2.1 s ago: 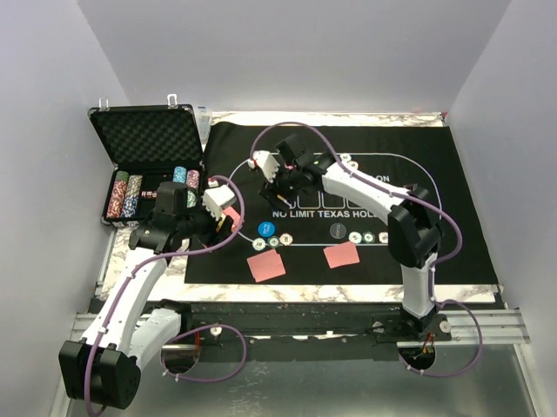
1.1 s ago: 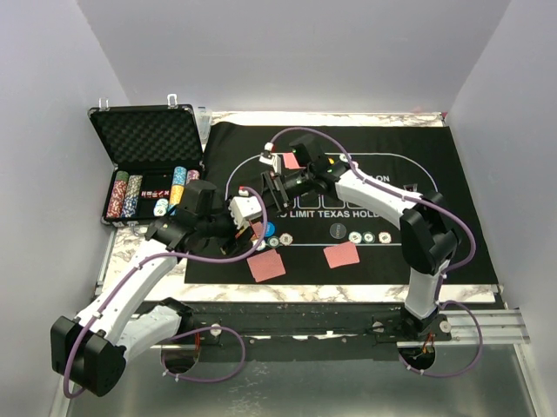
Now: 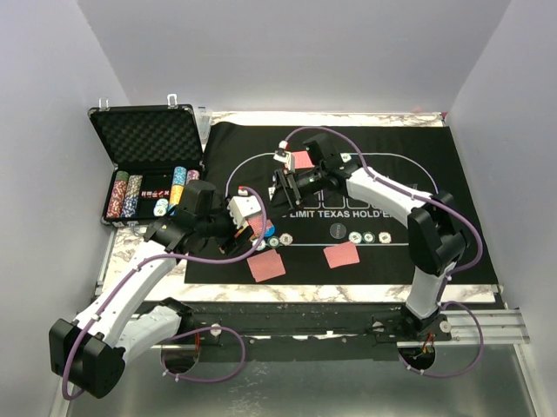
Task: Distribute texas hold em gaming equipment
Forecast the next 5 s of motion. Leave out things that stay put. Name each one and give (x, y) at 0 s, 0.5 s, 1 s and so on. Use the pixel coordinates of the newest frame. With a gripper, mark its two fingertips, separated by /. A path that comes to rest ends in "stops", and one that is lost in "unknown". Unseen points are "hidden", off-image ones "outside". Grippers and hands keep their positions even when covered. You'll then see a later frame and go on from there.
red-backed card deck: (252, 226) (252, 226) (251, 225) (245, 221) (240, 216) (239, 215) (241, 216) (247, 218) (252, 220) (257, 222) (260, 224)
red-backed number card: (258, 225) (259, 225) (272, 212) (294, 185) (310, 171) hidden (305, 201) stops
left gripper: (248, 218)/(254, 236) (248, 218)/(254, 236) (246, 217)/(253, 235) (241, 212)/(246, 231) (237, 207)/(240, 226) (236, 206)/(240, 225) (239, 207)/(243, 226) (243, 209)/(248, 228) (248, 212)/(254, 230) (253, 214)/(260, 232) (256, 215)/(263, 233)
right gripper: (269, 206)/(274, 216) (265, 214)/(268, 219) (277, 208)/(279, 211) (299, 185)/(302, 187) (310, 178)/(314, 179) (304, 193)/(307, 195) (299, 199)/(305, 202) (293, 184)/(302, 189) (285, 188)/(294, 194) (278, 204)/(284, 212) (277, 213)/(281, 221)

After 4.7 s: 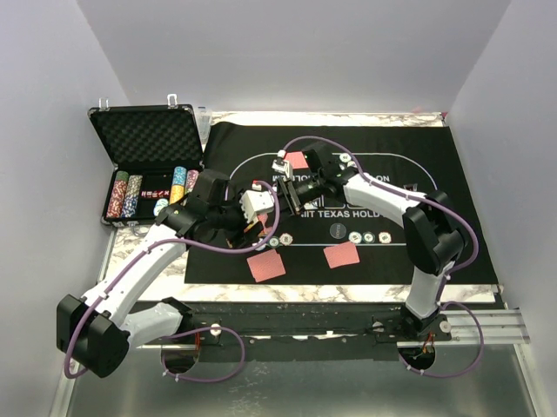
red-backed number card: hidden (264, 223) (263, 223) (264, 223) (265, 223) (268, 222) (278, 213) (293, 194) hidden hidden hidden
left gripper: (255, 215)/(262, 233) (256, 215)/(263, 234) (255, 215)/(262, 234) (255, 215)/(262, 234) (255, 215)/(262, 234) (255, 215)/(262, 233) (254, 215)/(261, 233) (253, 214)/(260, 232) (250, 212)/(257, 230) (248, 211)/(254, 229) (246, 209)/(252, 228)
right gripper: (275, 211)/(280, 219) (277, 213)/(281, 221) (273, 212)/(278, 220) (274, 213)/(279, 221) (276, 214)/(280, 220) (277, 215)/(281, 219) (286, 208)/(289, 211) (302, 190)/(304, 193) (314, 184)/(317, 187) (322, 188)/(326, 191) (329, 194)/(334, 196)

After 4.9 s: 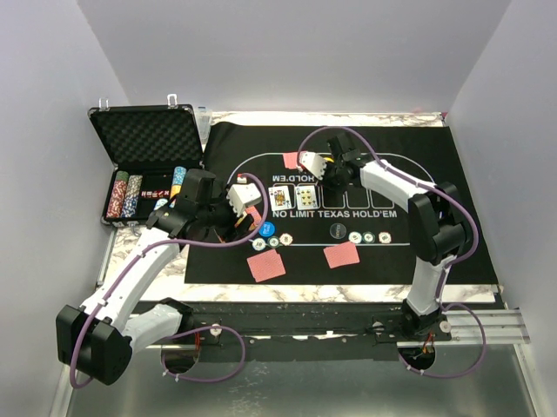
red-backed card deck: (250, 218) (250, 217) (252, 218) (258, 221) (261, 222) stops
red-backed playing card: hidden hidden hidden hidden hidden (266, 220) (266, 218) (267, 217) (267, 217) (272, 215) (291, 205)
left gripper: (246, 209)/(252, 228) (247, 209)/(252, 228) (249, 209)/(254, 228) (254, 212)/(260, 231) (257, 213)/(263, 231) stops
right gripper: (329, 192)/(333, 194) (328, 203)/(335, 205) (308, 197)/(319, 198) (289, 196)/(298, 201) (283, 203)/(290, 210) (278, 210)/(283, 217) (274, 211)/(279, 219) (278, 208)/(284, 215) (277, 211)/(281, 217) (280, 213)/(283, 215) (297, 206)/(300, 209)

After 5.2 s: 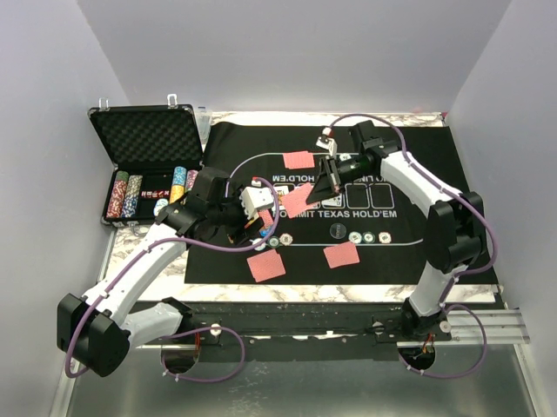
red-backed playing card: (299, 200) (348, 205) (364, 201) (363, 200) (357, 196) stops
right gripper: (305, 202)/(308, 204) (353, 205)/(356, 206) (369, 199)/(373, 200) (368, 197)/(371, 197) (360, 194)/(364, 194) (358, 189)/(366, 185) (316, 188)/(325, 189) (280, 189)/(288, 195) (272, 200)/(280, 206) (272, 202)/(280, 208) (277, 198)/(284, 204)

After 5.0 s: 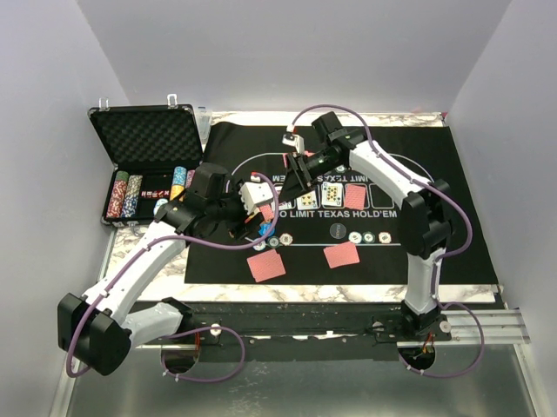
red-backed playing card: hidden hidden (264, 215) (265, 215) (266, 214) (269, 214) (270, 214) (274, 211) (308, 208) (352, 204) (390, 201)
right gripper: (278, 198)/(285, 203) (268, 204)/(276, 211) (274, 206)/(280, 212) (275, 204)/(281, 211) (273, 207)/(278, 213) (278, 206)/(283, 212) (278, 210)/(281, 214) (282, 211)/(285, 214) (315, 208)/(318, 210) (359, 204)/(362, 206) (397, 201)/(400, 202)

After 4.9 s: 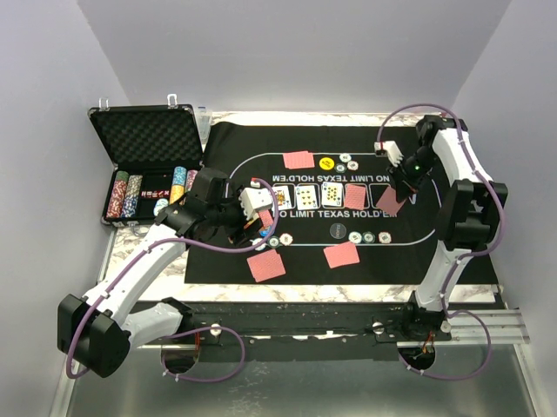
red-backed card deck: (261, 219) (261, 219) (261, 219) (261, 219) (261, 218) (263, 213) (265, 209) (263, 211) (262, 211) (260, 210) (257, 201)
red-backed playing card: (391, 201) (388, 203) (386, 199) (382, 194) (382, 194) (382, 194) (382, 194) (382, 194) (382, 194) (382, 194) hidden
left gripper: (257, 210)/(263, 228) (257, 210)/(263, 228) (257, 210)/(263, 228) (257, 210)/(263, 228) (257, 209)/(263, 228) (259, 204)/(262, 223) (261, 200)/(263, 220) (260, 202)/(262, 221) (259, 202)/(261, 222) (257, 201)/(260, 221) (253, 191)/(258, 212)
right gripper: (397, 201)/(400, 202) (394, 201)/(398, 202) (391, 197)/(394, 198) (386, 193)/(390, 192) (381, 178)/(390, 176) (346, 165)/(358, 167) (289, 203)/(300, 208) (280, 214)/(293, 223) (275, 230)/(290, 238) (277, 224)/(291, 237) (271, 206)/(293, 219)

